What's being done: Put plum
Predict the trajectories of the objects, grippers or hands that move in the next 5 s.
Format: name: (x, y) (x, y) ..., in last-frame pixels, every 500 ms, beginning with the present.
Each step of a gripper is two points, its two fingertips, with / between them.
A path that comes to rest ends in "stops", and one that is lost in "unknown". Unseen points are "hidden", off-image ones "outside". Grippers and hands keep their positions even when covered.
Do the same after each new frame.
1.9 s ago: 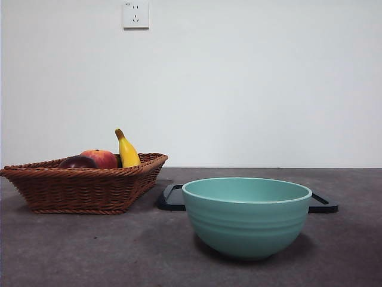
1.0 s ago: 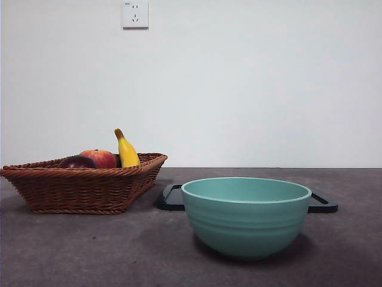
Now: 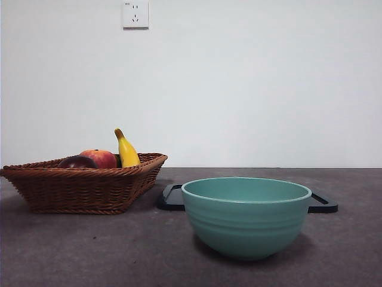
dark red plum: (78, 174) (78, 174) (78, 174) (78, 174) (78, 174) (78, 174) (78, 169) (98, 75) (180, 55) (245, 163) (248, 199)
left gripper: outside outside outside (24, 84)/(66, 65) (57, 139)/(95, 130) (65, 177)/(100, 175) (71, 174)/(97, 175) (94, 84)/(121, 88) (177, 67)/(209, 57) (241, 168)/(276, 172) (245, 203)/(280, 209)

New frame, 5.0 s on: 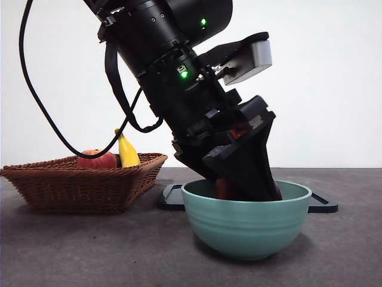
dark red plum: (248, 199) (247, 205) (247, 209) (247, 209) (247, 209) (247, 209) (247, 209) (247, 209) (241, 207) (243, 166) (244, 152)
teal bowl: (247, 217) (247, 217) (247, 217) (247, 217) (247, 217) (247, 217) (247, 217) (247, 217) (240, 216) (242, 174) (243, 157)
left gripper: (245, 203)/(280, 209) (244, 205)/(281, 214) (240, 154)/(279, 154) outside (54, 45)/(72, 0) (53, 45)/(70, 0) stops
right gripper: outside outside outside outside outside outside (310, 97)/(352, 129) (274, 181)/(309, 188) (267, 198)/(284, 196) (269, 159)/(278, 159) (268, 146)/(274, 147)

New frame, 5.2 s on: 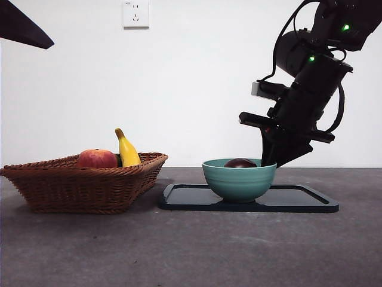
left gripper: (51, 46)/(69, 0) (51, 46)/(69, 0) (51, 46)/(69, 0) (51, 46)/(69, 0) (54, 45)/(71, 0) (85, 37)/(105, 0) (167, 50)/(196, 23) (216, 115)/(251, 101) (226, 162)/(261, 158) (231, 174)/(263, 172) (230, 175)/(258, 175)
right gripper: (263, 169)/(270, 171) (256, 163)/(273, 168) (290, 40)/(312, 49) (344, 0)/(365, 16) (355, 0)/(371, 23) (355, 0)/(371, 23) (358, 0)/(372, 24) (364, 0)/(378, 26) stops

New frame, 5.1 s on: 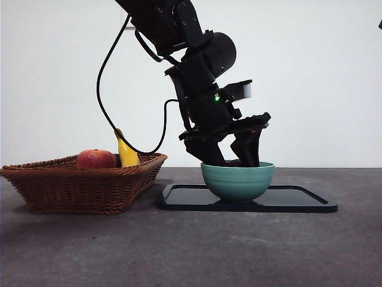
dark red plum: (239, 176) (234, 122) (229, 77) hidden (85, 103) (88, 171) (90, 174) stops
left gripper: (230, 175)/(258, 176) (223, 120)/(251, 117) (217, 74)/(246, 69) outside (74, 102)/(104, 101) (80, 174)/(106, 175) (75, 164)/(106, 164) (69, 92)/(101, 84) (48, 29)/(69, 0) (37, 32)/(57, 0) (37, 32)/(57, 0)
right gripper: (366, 0)/(380, 27) (366, 0)/(380, 28) (366, 0)/(380, 28) (363, 0)/(378, 27) (359, 0)/(374, 25) (359, 0)/(374, 25) (359, 0)/(374, 25) (359, 0)/(374, 25) (358, 0)/(372, 25) (358, 1)/(372, 25) (322, 36)/(351, 53)

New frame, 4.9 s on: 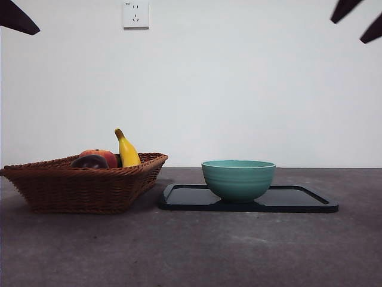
teal bowl: (238, 181) (238, 181) (238, 181) (238, 154) (245, 89) (252, 99) (246, 204) (247, 219) stops
right gripper: (333, 22)/(362, 41) (277, 91)/(307, 100) (254, 159)/(281, 167) (263, 147)/(270, 149) (276, 81)/(283, 85) (285, 86)/(296, 91) (276, 186)/(287, 187) (269, 199)/(295, 198) (270, 118)/(298, 126) (310, 20)/(334, 40) (343, 0)/(363, 25)

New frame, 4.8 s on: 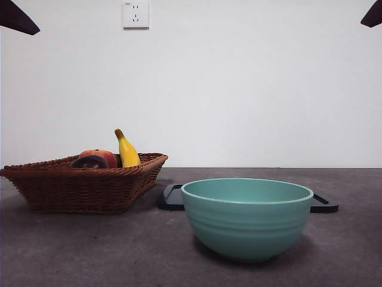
left gripper: (37, 32)/(57, 0) (37, 32)/(57, 0) (42, 16)/(51, 1) (45, 8)/(49, 1) (45, 8)/(50, 1) outside outside outside outside outside outside
right gripper: (343, 0)/(363, 25) (343, 0)/(363, 24) (347, 0)/(357, 13) (349, 1)/(354, 8) stops

